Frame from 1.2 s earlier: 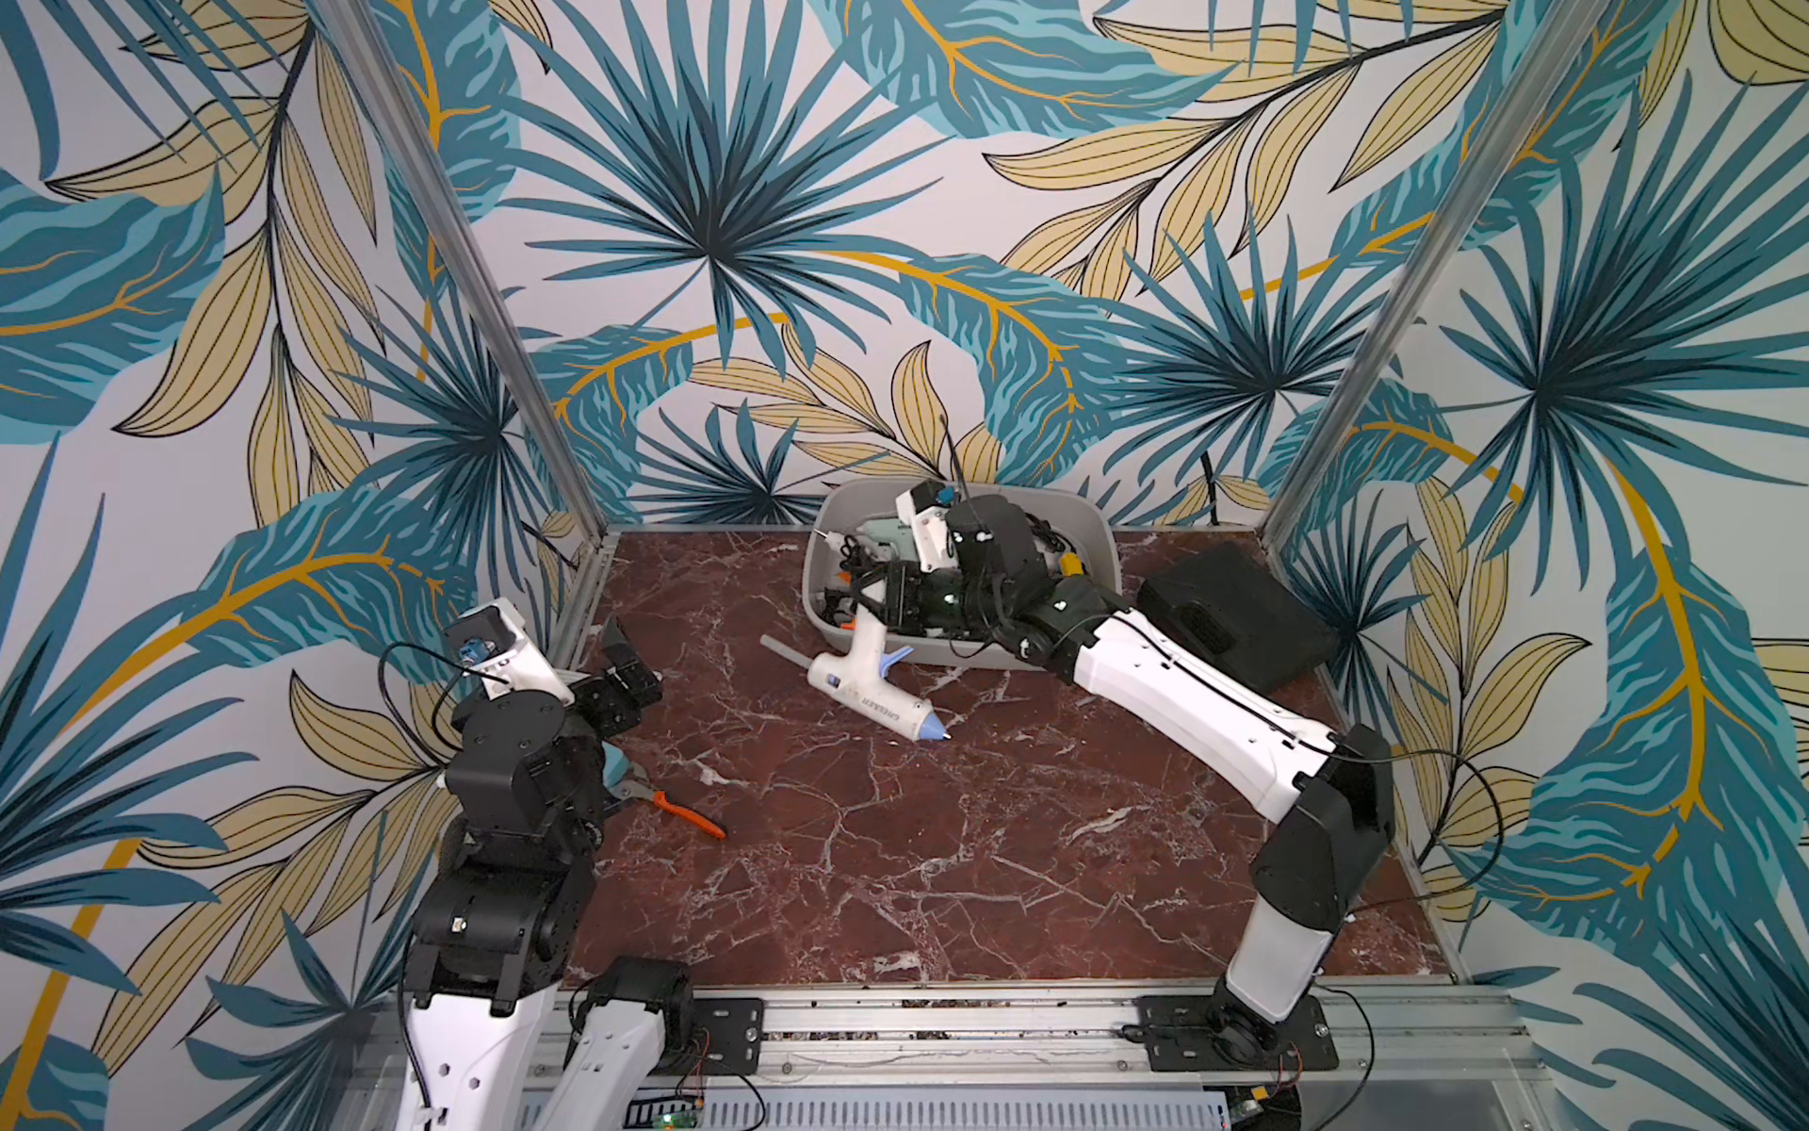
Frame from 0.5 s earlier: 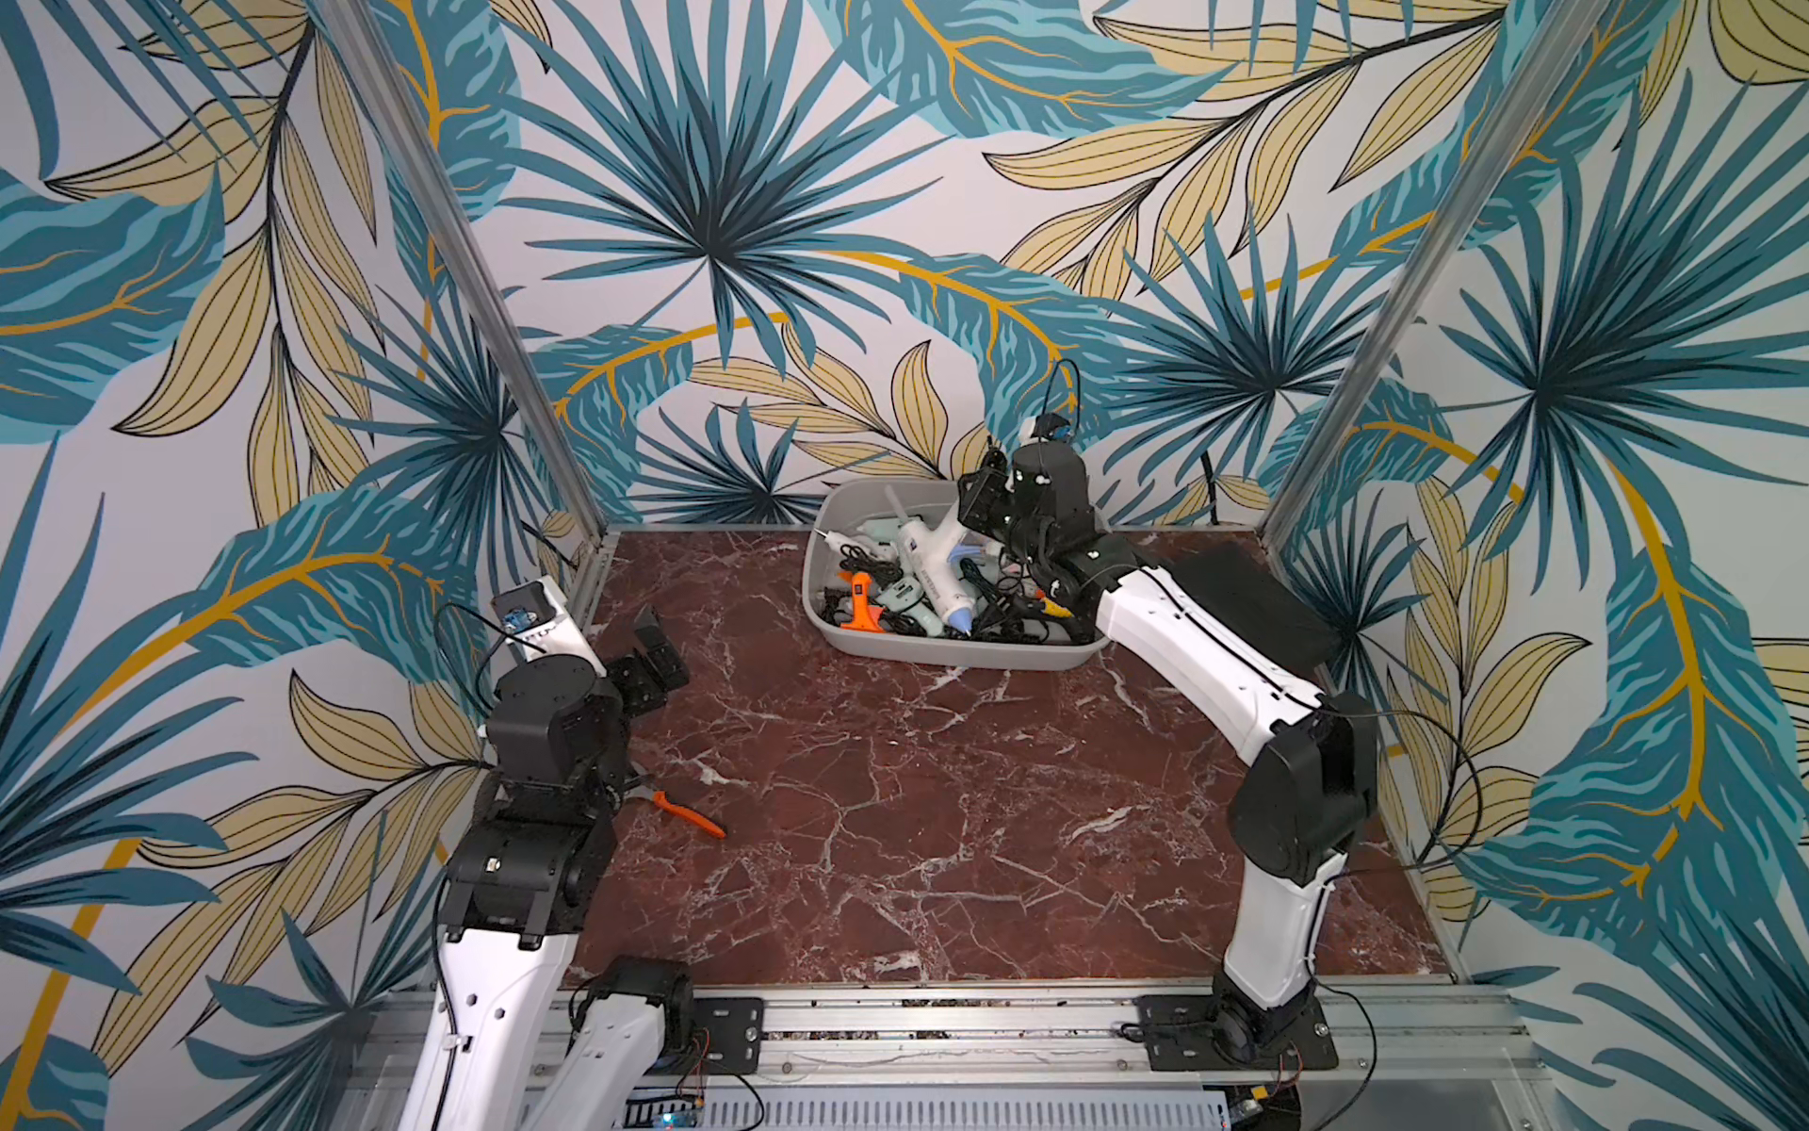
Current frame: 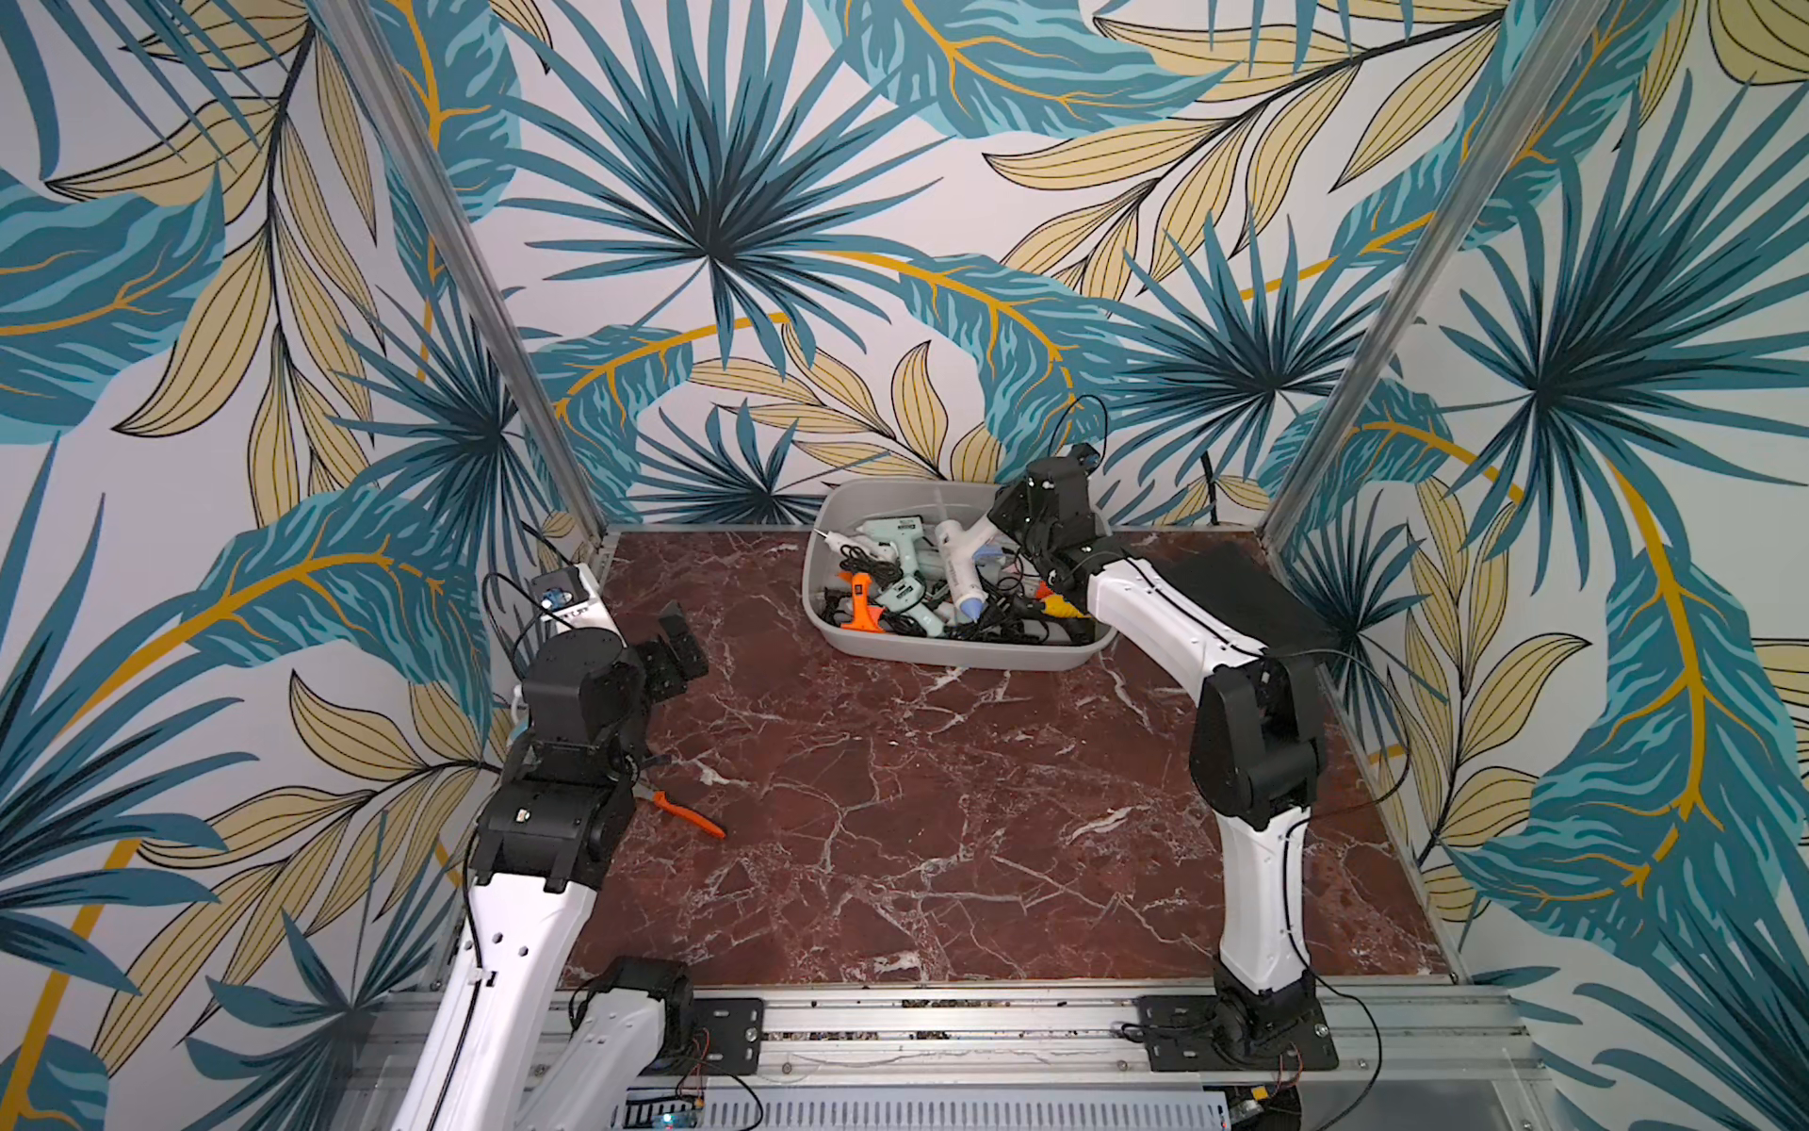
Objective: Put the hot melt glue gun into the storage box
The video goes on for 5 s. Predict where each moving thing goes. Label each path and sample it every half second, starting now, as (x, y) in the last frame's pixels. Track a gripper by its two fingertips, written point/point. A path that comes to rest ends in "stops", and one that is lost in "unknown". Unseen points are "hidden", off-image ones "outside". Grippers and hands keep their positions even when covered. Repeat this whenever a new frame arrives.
robot's left gripper: (588, 637)/(676, 607) (594, 634)/(682, 605) (600, 638)/(687, 610) (608, 646)/(692, 619) (611, 647)/(695, 620) (617, 643)/(700, 615) (624, 642)/(705, 615) (630, 644)/(710, 617) (629, 634)/(709, 609) (640, 675)/(718, 654) (642, 701)/(720, 687)
robot's right gripper: (999, 491)/(1014, 502) (994, 501)/(1008, 512) (997, 511)/(1009, 523) (998, 522)/(1012, 537) (1002, 525)/(1027, 547) (1019, 540)/(1038, 552) (1023, 579)/(1037, 587) (1018, 583)/(1037, 591) (1054, 535)/(1090, 547) (1146, 624)/(1224, 643) (1194, 685)/(1276, 710)

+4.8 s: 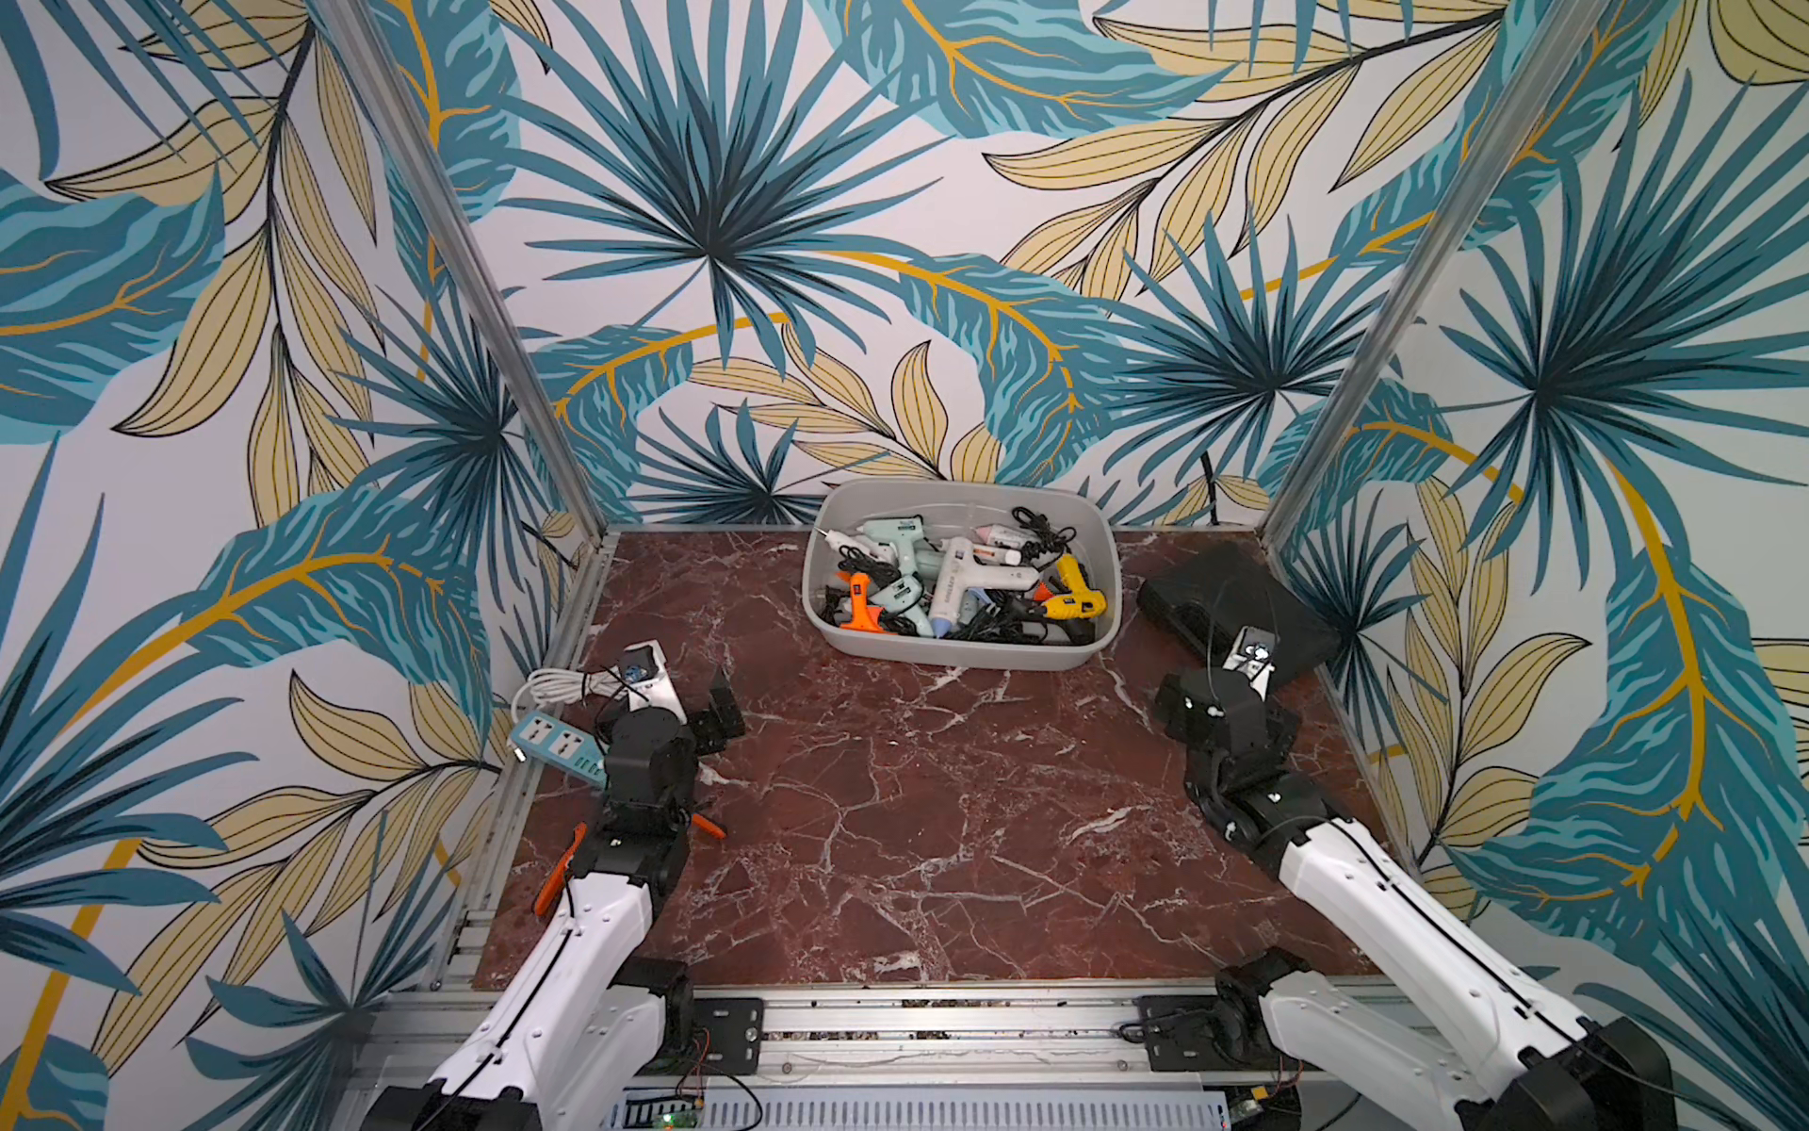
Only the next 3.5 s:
robot's left gripper: (641, 690)/(718, 672) (647, 710)/(723, 701) (663, 684)/(736, 681) (673, 669)/(741, 671) (687, 666)/(753, 673) stops
robot's right gripper: (1182, 674)/(1264, 698) (1201, 695)/(1282, 720) (1207, 694)/(1286, 722) (1187, 690)/(1265, 708) (1147, 690)/(1221, 688) (1113, 700)/(1178, 690) (1132, 668)/(1199, 668) (1133, 670)/(1201, 670)

